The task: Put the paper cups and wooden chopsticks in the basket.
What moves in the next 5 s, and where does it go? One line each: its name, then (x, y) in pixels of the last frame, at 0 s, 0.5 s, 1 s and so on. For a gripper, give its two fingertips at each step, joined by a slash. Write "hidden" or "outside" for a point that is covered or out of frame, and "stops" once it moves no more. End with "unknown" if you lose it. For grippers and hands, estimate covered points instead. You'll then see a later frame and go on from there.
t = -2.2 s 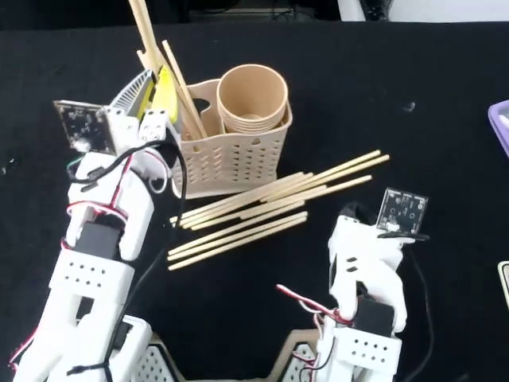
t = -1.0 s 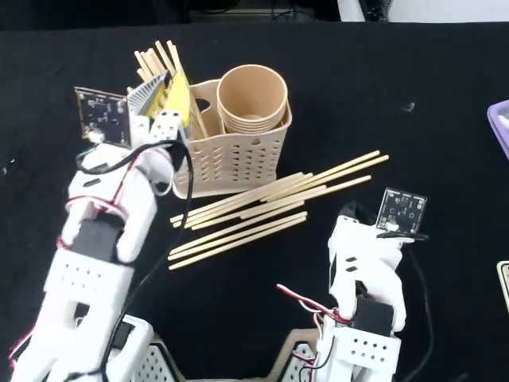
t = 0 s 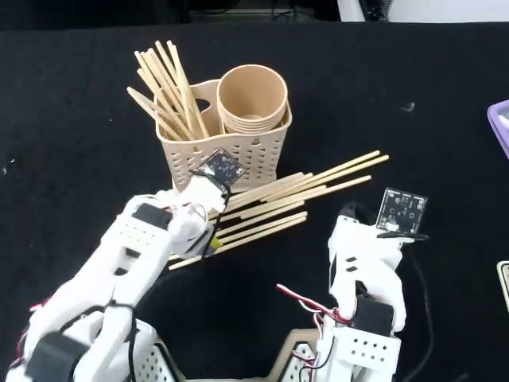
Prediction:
wooden chopstick: (248, 201) (249, 204) (250, 207) (251, 210) (248, 204) (251, 179) (188, 90) (165, 58) (172, 75) (171, 93) (170, 111)
wooden chopstick: (258, 208) (259, 210) (259, 212) (259, 214) (257, 219) stops
wooden chopstick: (236, 228) (237, 228) (237, 229) (239, 228) (242, 212) (248, 184) (189, 94) (169, 60) (175, 78) (175, 93) (176, 108)
wooden chopstick: (237, 236) (239, 238) (241, 239) (243, 238) (259, 223) (263, 220) stops
left gripper: (207, 232)/(222, 246) (212, 230)/(227, 248) (218, 227)/(232, 250) (223, 223)/(237, 247) (221, 218)/(227, 228) (214, 196)/(219, 203) (171, 103)/(181, 105) (161, 67)/(174, 63) (162, 98)/(175, 96) (119, 127)/(139, 124) (77, 157)/(103, 151)
right gripper: (347, 205)/(356, 204) (347, 205)/(356, 204) (347, 205)/(356, 204) (347, 205)/(356, 204) (347, 205)/(356, 204) (347, 205)/(356, 204) (347, 205)/(356, 204) (346, 205)/(356, 203) (342, 204)/(354, 203) (341, 206)/(361, 206) (340, 208)/(368, 209)

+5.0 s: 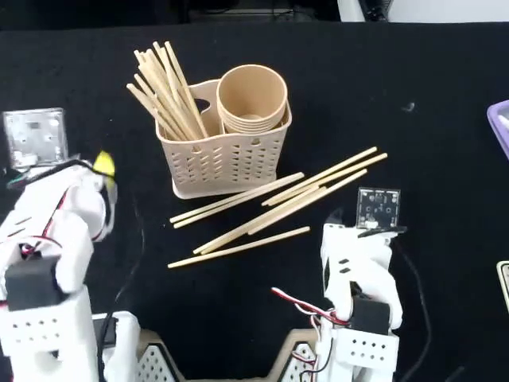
wooden chopstick: (308, 201) (308, 201) (308, 201) (308, 201) (308, 201) (308, 201) (307, 212) (306, 240) (300, 248) (296, 253) (296, 253)
wooden chopstick: (263, 220) (263, 220) (263, 220) (263, 220) (263, 220) (263, 220) (262, 226) (258, 241) stops
left gripper: (77, 157)/(103, 151) (91, 210)/(109, 209) (104, 236)/(121, 235) (115, 256)/(130, 255) stops
right gripper: (340, 208)/(368, 209) (326, 215)/(351, 206) (307, 225)/(327, 202) (289, 234)/(307, 199) (280, 241)/(298, 194) (274, 244)/(287, 201) (270, 246)/(277, 214) (268, 247)/(271, 231) (261, 253)/(267, 228) (256, 256)/(264, 229) (256, 255)/(262, 233)

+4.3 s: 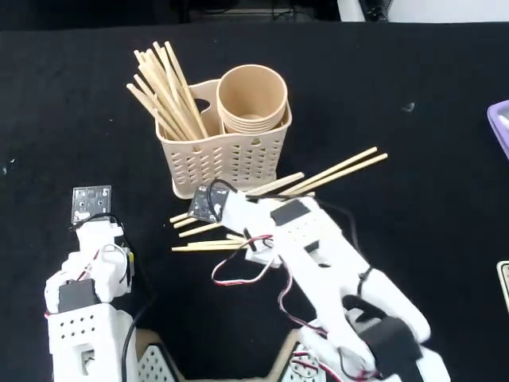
wooden chopstick: (296, 252) (296, 253) (296, 254) (294, 258) (289, 267) (286, 273) stops
wooden chopstick: (259, 241) (259, 241) (259, 241) (258, 236) (255, 222) (241, 210) (211, 201) (193, 156) (177, 102) (173, 73) (178, 91)
wooden chopstick: (244, 247) (244, 247) (244, 247) (243, 239) (240, 219) (226, 205) (196, 198) (179, 150) (165, 91) (167, 67) (173, 90)
left gripper: (117, 256)/(132, 255) (117, 256)/(132, 255) (117, 256)/(132, 255) (117, 256)/(132, 255) (117, 256)/(132, 255) (117, 256)/(132, 255) (117, 256)/(132, 255) (111, 256)/(126, 253) (103, 255)/(118, 251) stops
right gripper: (256, 256)/(265, 227) (256, 256)/(263, 231) (255, 255)/(261, 235) (253, 247)/(257, 232) (249, 227)/(253, 217) (236, 213)/(240, 205) (210, 207)/(215, 199) (191, 166)/(200, 157) (173, 116)/(187, 105) (166, 84)/(180, 75) (175, 82)/(195, 67)

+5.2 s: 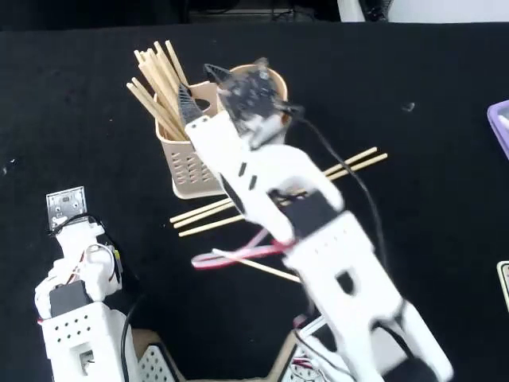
wooden chopstick: (239, 201) (239, 201) (239, 201) (239, 201) (239, 201) (239, 201) (238, 201) (238, 205) (237, 217) (238, 224) (240, 235)
wooden chopstick: (247, 215) (247, 215) (247, 215) (247, 215) (247, 215) (247, 215) (247, 215) (247, 214) (248, 220) (249, 223) (253, 238)
wooden chopstick: (328, 179) (328, 179) (328, 179) (328, 179) (328, 179) (328, 179) (328, 179) (328, 179) (334, 190) (343, 205) (345, 208)
wooden chopstick: (285, 275) (285, 275) (285, 275) (285, 275) (282, 268) (269, 239) (257, 234) (255, 228) (256, 230) (259, 228) (264, 241)
right gripper: (180, 84)/(204, 65) (231, 219)/(246, 192) (254, 279)/(266, 250) (256, 274)/(263, 258) (255, 263)/(259, 255) (244, 236)/(248, 226) (231, 234)/(235, 214) (225, 228)/(227, 209) (223, 230)/(224, 214) (227, 227)/(228, 218) (231, 240)/(234, 229)

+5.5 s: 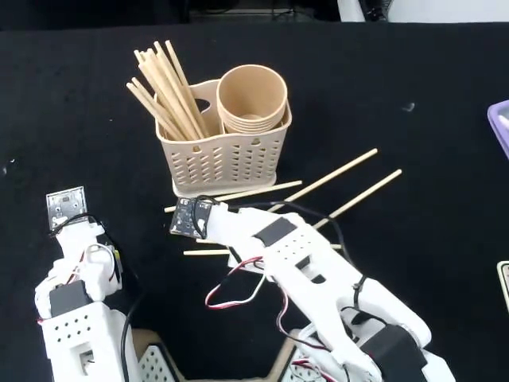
wooden chopstick: (241, 238) (241, 240) (241, 241) (240, 249) (239, 259) (239, 258) (239, 257) (233, 240) (226, 218) (196, 157) (166, 85)
wooden chopstick: (262, 250) (263, 250) (263, 250) (264, 254) (264, 260) (264, 260) (263, 260) (254, 244) (243, 224) (207, 162) (173, 95)
wooden chopstick: (270, 246) (270, 246) (270, 246) (269, 253) (269, 263) (269, 264) (270, 264) (263, 255) (255, 244) (247, 250) (245, 251)
right gripper: (235, 253)/(243, 227) (233, 262)/(241, 234) (232, 263)/(239, 234) (231, 263)/(236, 242) (232, 265)/(234, 256) (231, 265)/(236, 244) (227, 265)/(231, 247) (225, 246)/(229, 233) (224, 223)/(227, 214) (194, 161)/(199, 153) (158, 85)/(169, 76)

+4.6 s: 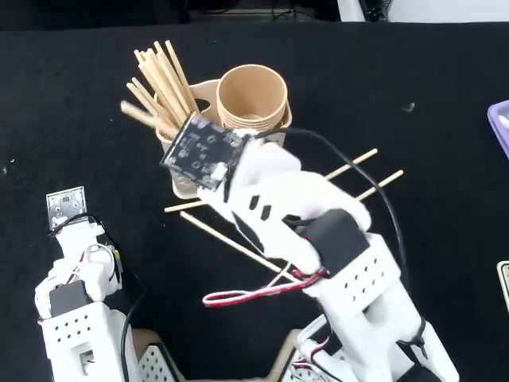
wooden chopstick: (189, 142) (160, 70) (167, 90) (174, 111) (170, 115) stops
wooden chopstick: (199, 148) (167, 82) (172, 97) (177, 112) stops
right gripper: (186, 146)/(192, 138) (151, 69)/(163, 60) (162, 74)/(178, 60) (173, 79)/(193, 60) (243, 107)/(266, 87) (326, 174)/(357, 167) (320, 175)/(354, 189) (316, 180)/(346, 197) (307, 172)/(335, 191) (298, 172)/(327, 190) (287, 180)/(319, 193)

